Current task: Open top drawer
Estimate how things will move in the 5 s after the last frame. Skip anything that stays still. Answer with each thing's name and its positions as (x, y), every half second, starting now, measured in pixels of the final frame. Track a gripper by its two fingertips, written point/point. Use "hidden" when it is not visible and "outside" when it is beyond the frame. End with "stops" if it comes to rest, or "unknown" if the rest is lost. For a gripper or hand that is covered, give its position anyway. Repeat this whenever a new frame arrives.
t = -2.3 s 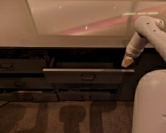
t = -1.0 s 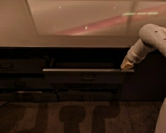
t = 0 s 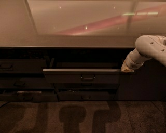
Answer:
gray drawer with metal handle: (88, 70) (88, 70) (88, 70) (88, 70) (88, 70) (88, 70) (88, 71) (88, 72) (88, 73) (88, 73) (89, 76)
green chip bag: hidden hidden hidden hidden hidden hidden (81, 51) (81, 52) (81, 52) (81, 52) (81, 56)
robot gripper: (123, 60)/(123, 71) (122, 58)/(122, 69) (123, 54)/(122, 64) (123, 54)/(122, 65) (123, 55)/(122, 66) (122, 56)/(122, 68) (123, 58)/(122, 71) (123, 59)/(123, 72) (123, 59)/(123, 73) (123, 58)/(124, 73) (125, 59)/(124, 78)

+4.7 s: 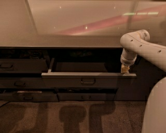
gray drawer with metal handle: (88, 73) (89, 78) (89, 82) (89, 86) (89, 88) stops
green chip bag: (81, 52) (81, 58) (80, 63) (80, 67) (80, 69) stops
robot gripper: (123, 57)/(123, 73) (125, 59)/(125, 80) (128, 62)/(127, 86) (131, 67)/(130, 93) (132, 74)/(131, 100) (130, 70)/(132, 97) (128, 69)/(134, 97) (125, 71)/(136, 98) (127, 71)/(139, 98) (132, 71)/(141, 99) (137, 70)/(143, 99)

